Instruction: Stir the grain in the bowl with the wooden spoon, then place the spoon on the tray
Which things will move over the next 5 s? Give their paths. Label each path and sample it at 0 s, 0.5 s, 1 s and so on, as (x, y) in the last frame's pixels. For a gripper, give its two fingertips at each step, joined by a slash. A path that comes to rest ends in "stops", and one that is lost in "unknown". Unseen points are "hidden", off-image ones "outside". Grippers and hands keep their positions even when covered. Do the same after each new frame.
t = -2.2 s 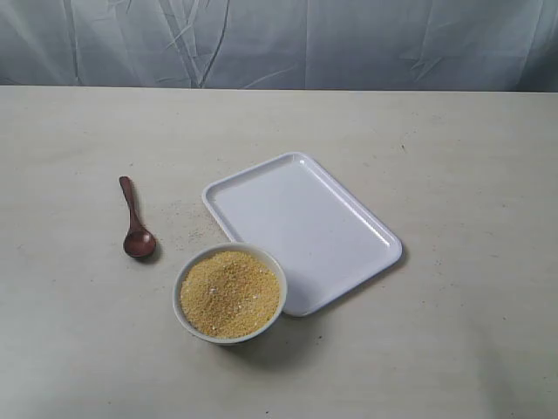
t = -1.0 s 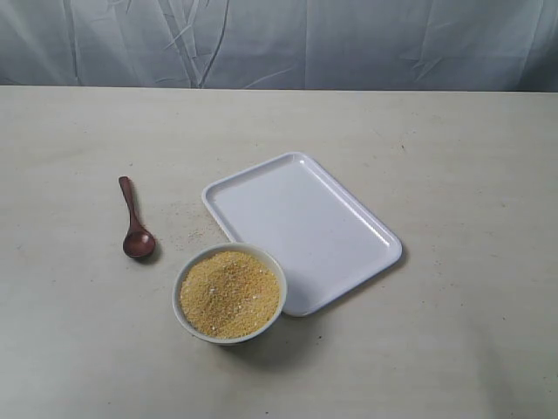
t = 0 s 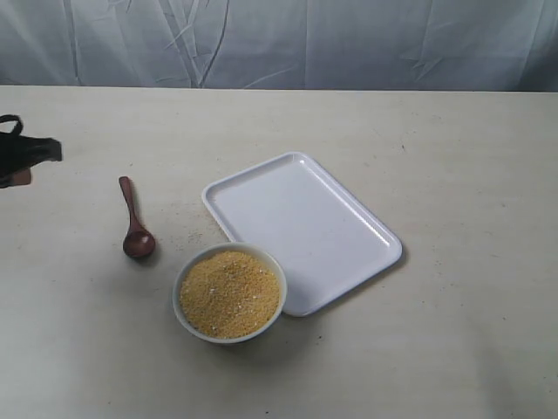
dark wooden spoon: (135, 223) (135, 223) (135, 223) (132, 224) (115, 223) (110, 219) (105, 215) (118, 185) (168, 225) (195, 243) (222, 261)
robot's left gripper: (28, 172)/(28, 172) (114, 182)/(142, 178) (117, 198)/(149, 192) (125, 192)/(135, 190) (116, 158)/(116, 158) (110, 188)/(127, 187) (116, 199)/(127, 198) (106, 140)/(118, 134) (153, 174)/(162, 165) (183, 202)/(191, 193) (181, 233)/(200, 213)

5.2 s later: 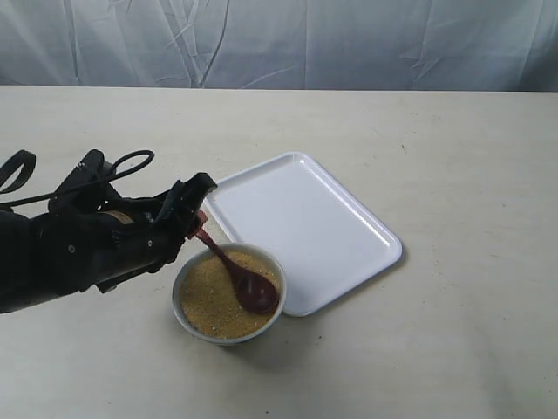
dark wooden spoon: (233, 268) (233, 268) (233, 268) (233, 268) (233, 268) (233, 268) (230, 268) (227, 267) (228, 249) (194, 191) (174, 180)
robot's left gripper: (182, 236)/(204, 214) (142, 173)/(165, 151) (87, 210)/(115, 195) (95, 217)/(112, 205) (138, 228)/(153, 214) (178, 244)/(197, 222) (195, 234)/(213, 213) (214, 218)/(217, 213) (219, 196)/(221, 191) (199, 116)/(202, 113) (166, 111)/(170, 112)

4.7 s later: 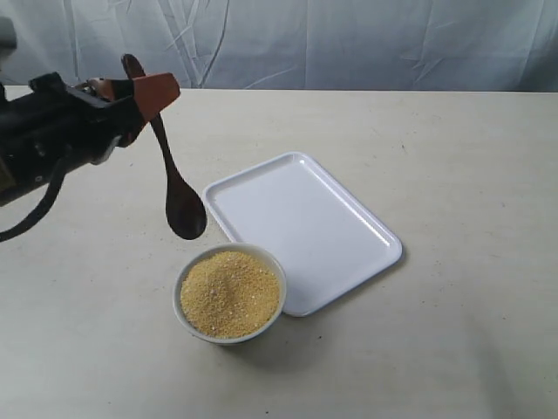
dark wooden spoon: (169, 161) (178, 192) (186, 215) (194, 224) (200, 230) (204, 224) (208, 218) (219, 238) (227, 238) (219, 220) (221, 178)
robot's left gripper: (171, 79)/(175, 79) (181, 132)/(186, 134) (200, 167)/(204, 168) (216, 187)/(220, 188) (199, 153)/(203, 153) (220, 190)/(223, 191) (211, 150)/(215, 150) (232, 170)/(236, 171) (247, 187)/(250, 187) (232, 142)/(236, 142) (234, 120)/(238, 121)

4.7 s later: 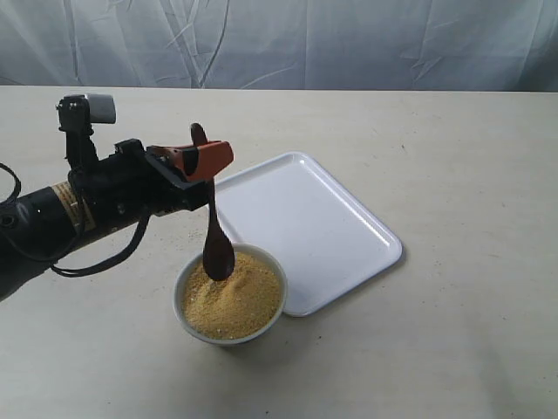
dark wooden spoon: (213, 211) (227, 155) (237, 111) (220, 92) (151, 103) (228, 142) (275, 178) (280, 199) stops
robot's left gripper: (227, 149)/(231, 150) (248, 93)/(253, 94) (310, 82)/(315, 83) (240, 6)/(245, 8) (171, 83)/(176, 87) (273, 136)/(274, 141) (334, 195)/(334, 199) (322, 198)/(321, 225) (306, 128)/(313, 142) (153, 82)/(154, 83) (46, 74)/(47, 74)

